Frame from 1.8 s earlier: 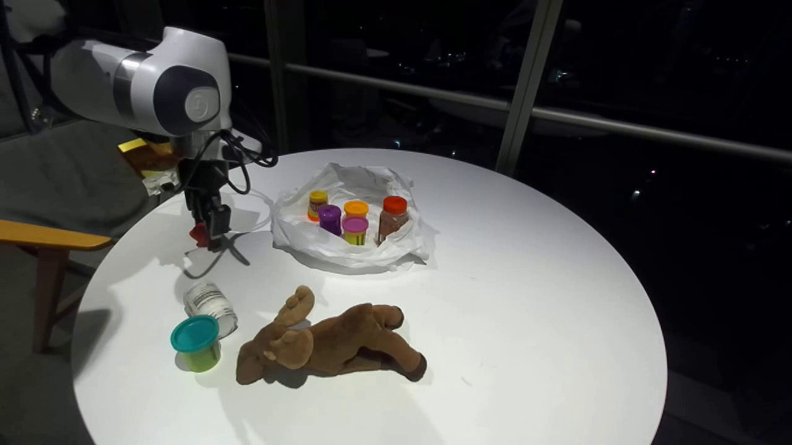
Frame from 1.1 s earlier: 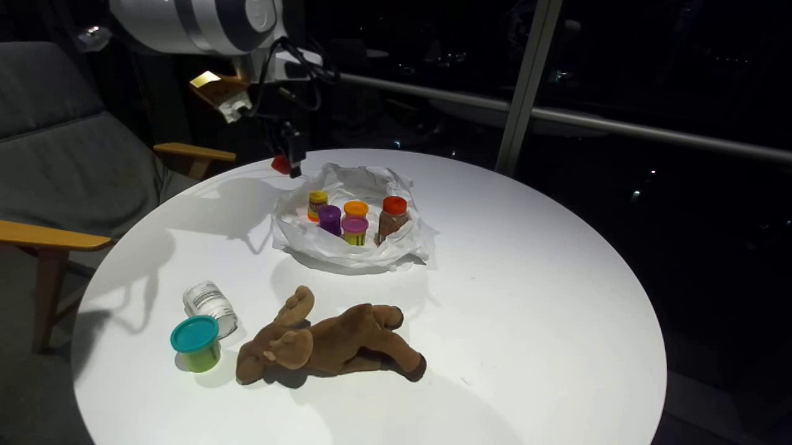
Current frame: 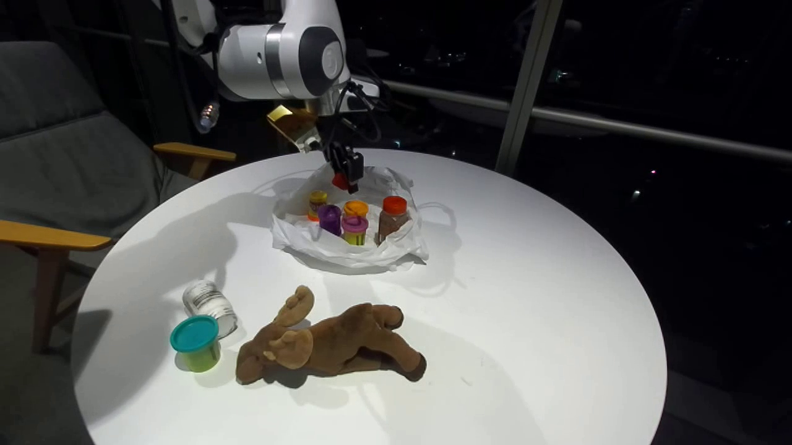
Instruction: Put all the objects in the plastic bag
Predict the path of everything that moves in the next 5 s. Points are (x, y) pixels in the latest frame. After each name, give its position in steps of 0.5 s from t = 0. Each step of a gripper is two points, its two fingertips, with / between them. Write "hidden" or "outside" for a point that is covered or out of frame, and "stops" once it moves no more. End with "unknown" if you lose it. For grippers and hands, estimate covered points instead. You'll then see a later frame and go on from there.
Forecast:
small red toy: (343, 180) (353, 191) (359, 197) stops
white labelled bottle: (210, 309) (210, 309) (210, 309) (210, 309) (210, 309) (210, 309) (210, 309) (217, 306) (224, 303) (239, 282) (288, 195)
gripper: (353, 192)/(342, 183) (353, 183)/(332, 166) (346, 167)/(319, 153) (302, 187)/(257, 175) (251, 260)/(182, 254) (215, 265)/(135, 275) (209, 269)/(135, 290) (229, 282)/(162, 306) (239, 300)/(194, 319) (255, 281)/(222, 292) (304, 198)/(275, 204)

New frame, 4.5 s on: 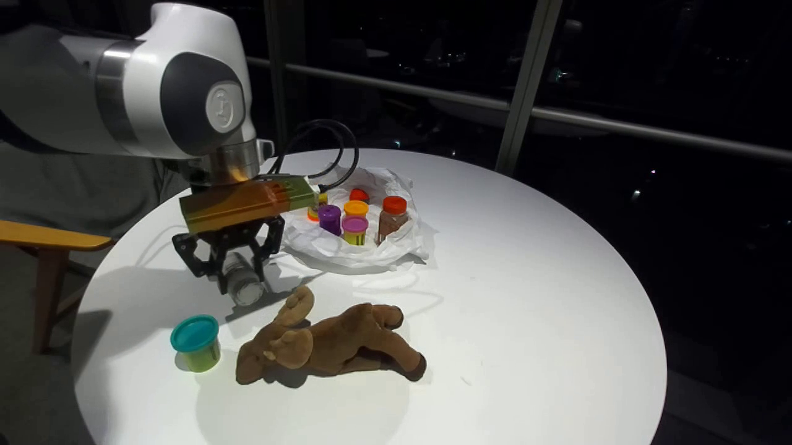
white labelled bottle: (240, 279) (291, 196) (328, 200) (329, 189) (329, 178) (334, 198) stops
gripper: (257, 277)/(225, 288) (308, 195)/(280, 201) (344, 204)/(319, 209) (337, 185)/(313, 190) (342, 178)/(320, 184) (363, 171)/(327, 181) (370, 158)/(333, 169) (317, 188)/(275, 187) (218, 299)/(190, 266) (195, 344)/(175, 300) (204, 362)/(185, 319)

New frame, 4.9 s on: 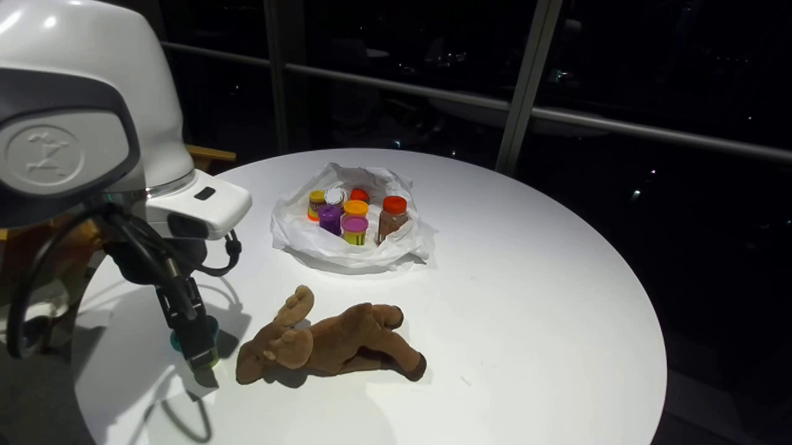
green tub with teal lid: (197, 344) (202, 350) (256, 266) (316, 189) (368, 190) (377, 210) (377, 211) (377, 211) (377, 211) (377, 211) hidden
gripper: (201, 359)/(182, 315) (209, 365)/(199, 341) (269, 280)/(257, 265) (326, 180)/(313, 171) (380, 197)/(368, 188) (395, 193)/(377, 180) (400, 169)/(376, 153) (394, 181)/(369, 161) (362, 254)/(344, 221) (324, 349)/(312, 299) (348, 347)/(336, 293)

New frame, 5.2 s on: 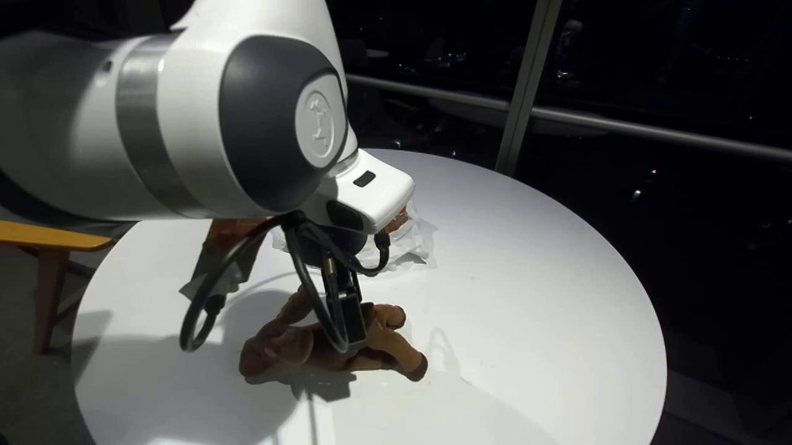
brown plush moose: (332, 340) (332, 340) (344, 290) (326, 198) (279, 146) (302, 153) (322, 172) (331, 190) stops
gripper: (356, 344)/(345, 290) (362, 337)/(358, 304) (367, 305)/(366, 296) (361, 151)/(358, 146) (299, 128)/(297, 123) (316, 136)/(316, 131) (354, 167)/(354, 163) (344, 175)/(344, 171) (346, 180)/(346, 165) (357, 154)/(353, 130) (346, 112)/(334, 98)

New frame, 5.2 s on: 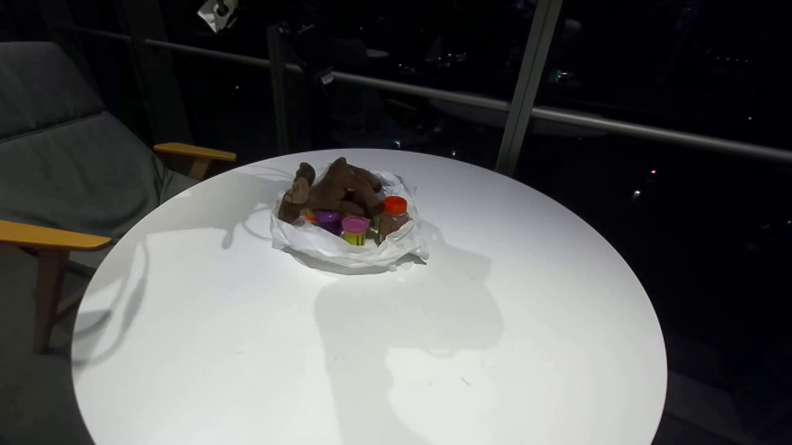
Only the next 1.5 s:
gripper: (335, 94)/(319, 86) (261, 116)/(235, 105) (144, 131)/(95, 107) (151, 101)/(91, 74)

